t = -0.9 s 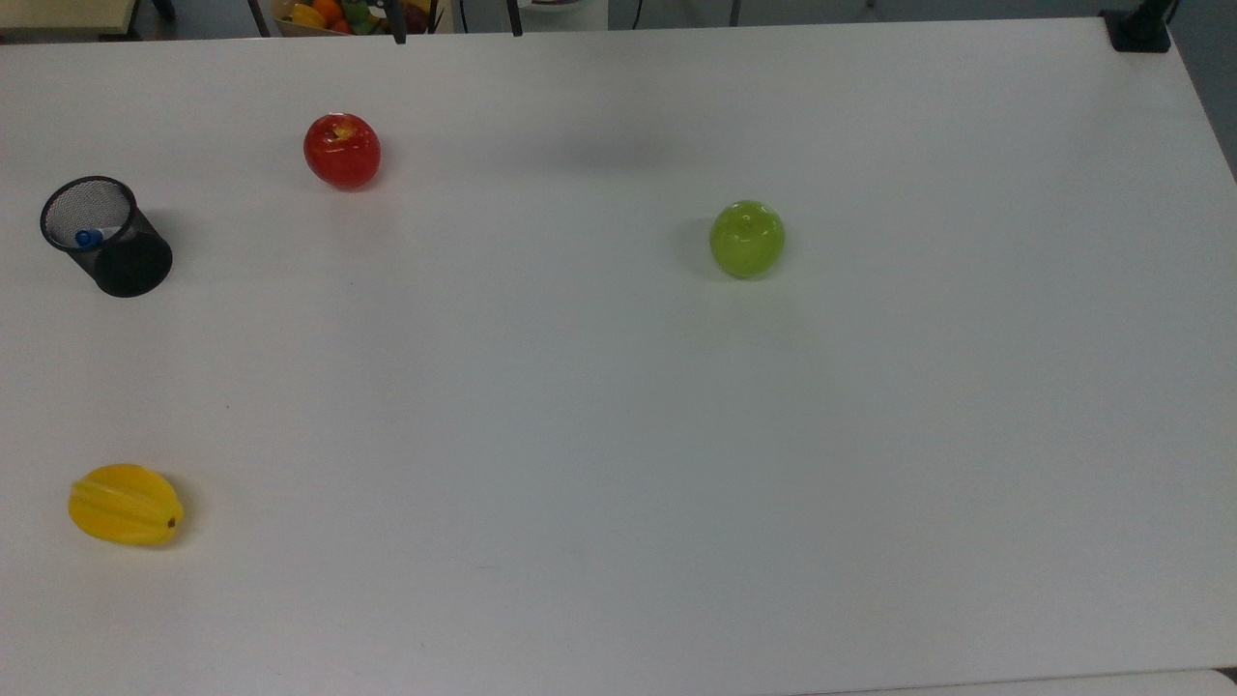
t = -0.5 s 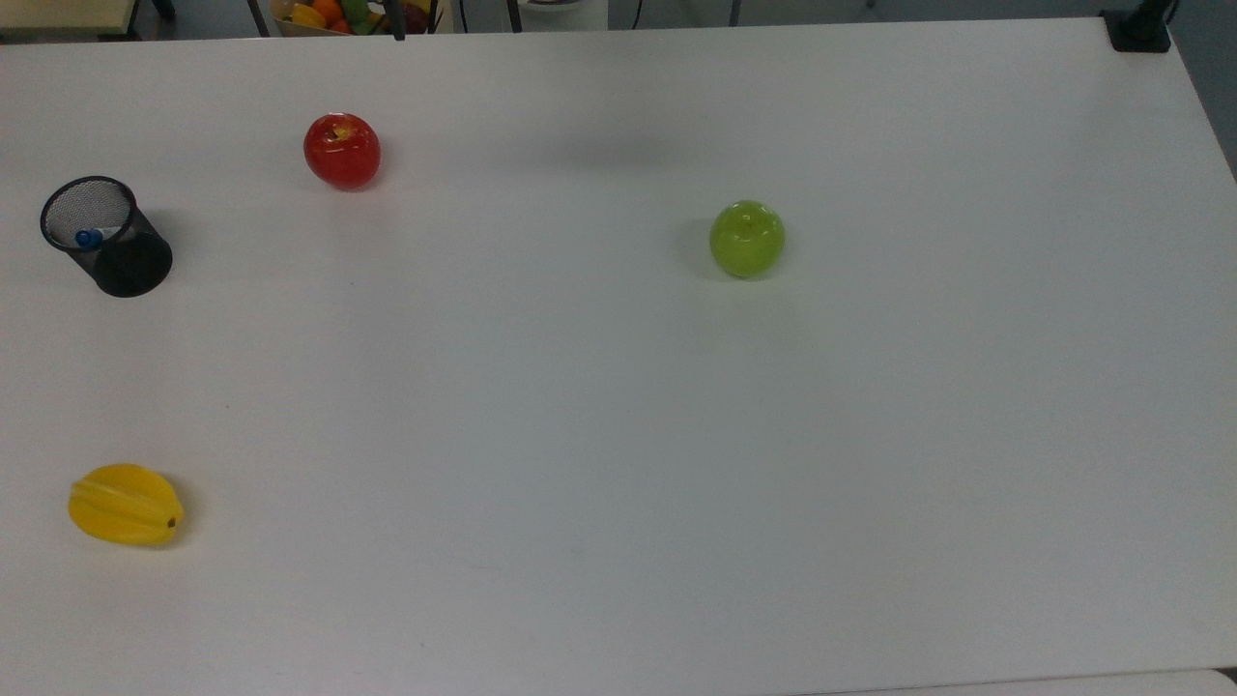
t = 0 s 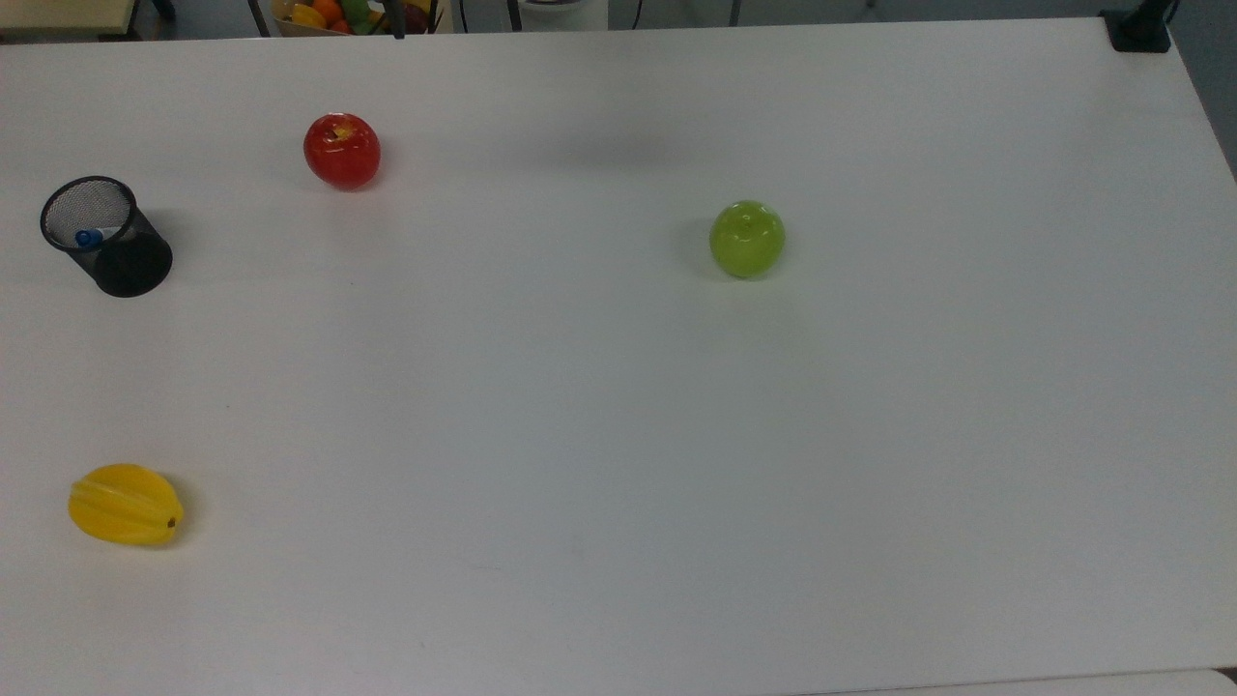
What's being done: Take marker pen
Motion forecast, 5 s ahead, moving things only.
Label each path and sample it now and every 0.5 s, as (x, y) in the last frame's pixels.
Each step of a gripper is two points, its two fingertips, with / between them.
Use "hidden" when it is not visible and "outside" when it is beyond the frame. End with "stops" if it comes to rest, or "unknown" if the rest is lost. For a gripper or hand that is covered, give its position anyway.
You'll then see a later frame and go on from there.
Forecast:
blue and white marker pen: (116, 238) (116, 238) (116, 238) (116, 238) (116, 238) (116, 238) (116, 238) (116, 238) (102, 233) (44, 185) (112, 177)
gripper: (405, 35)/(511, 28) (364, 35)/(472, 33) (217, 36)/(330, 43) (56, 45)/(171, 69) (6, 131)/(99, 159) (16, 195)/(93, 222) (42, 234)/(102, 255) (63, 244)/(102, 258) (70, 247)/(87, 253) outside/(7, 191) (6, 143)/(27, 150)

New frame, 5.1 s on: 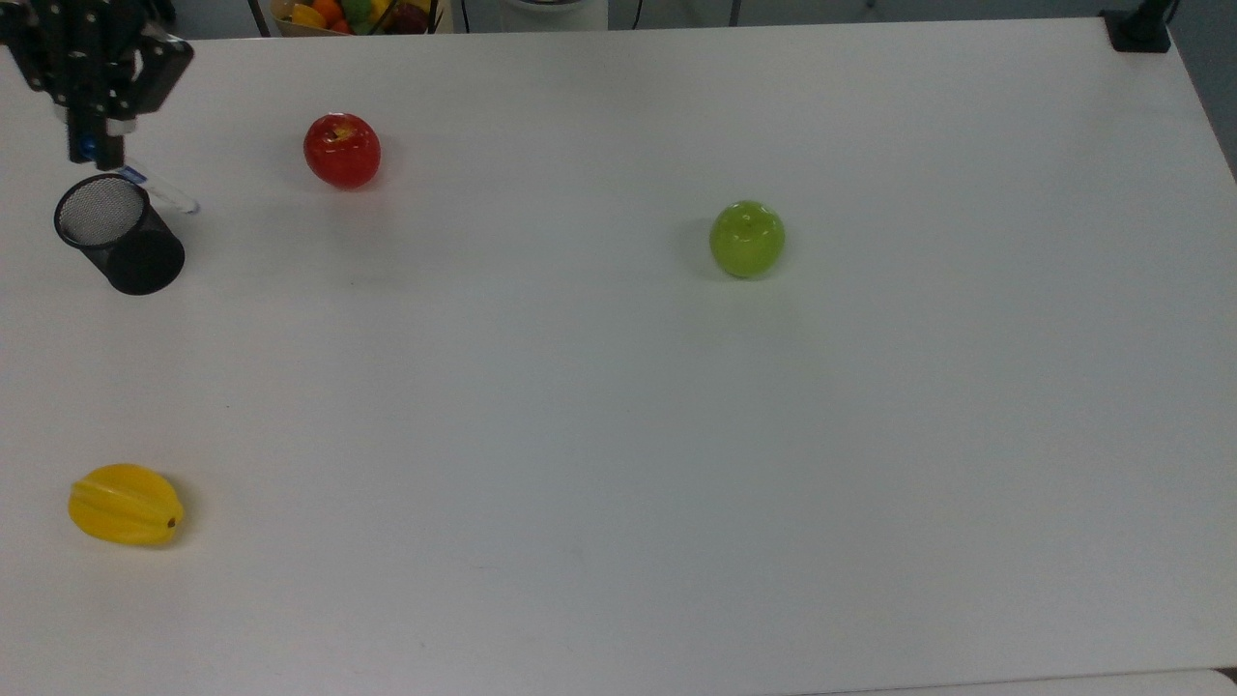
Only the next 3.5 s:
blue and white marker pen: (143, 180) (342, 209) (482, 239) (550, 280) (542, 296) (502, 296) (472, 294) (446, 292)
gripper: (72, 162)/(93, 168) (340, 229)/(360, 231) (496, 296)/(513, 295) (556, 318)/(572, 316) (535, 318)/(603, 312) (475, 199)/(572, 192) (419, 31)/(522, 30) (397, 10)/(504, 10)

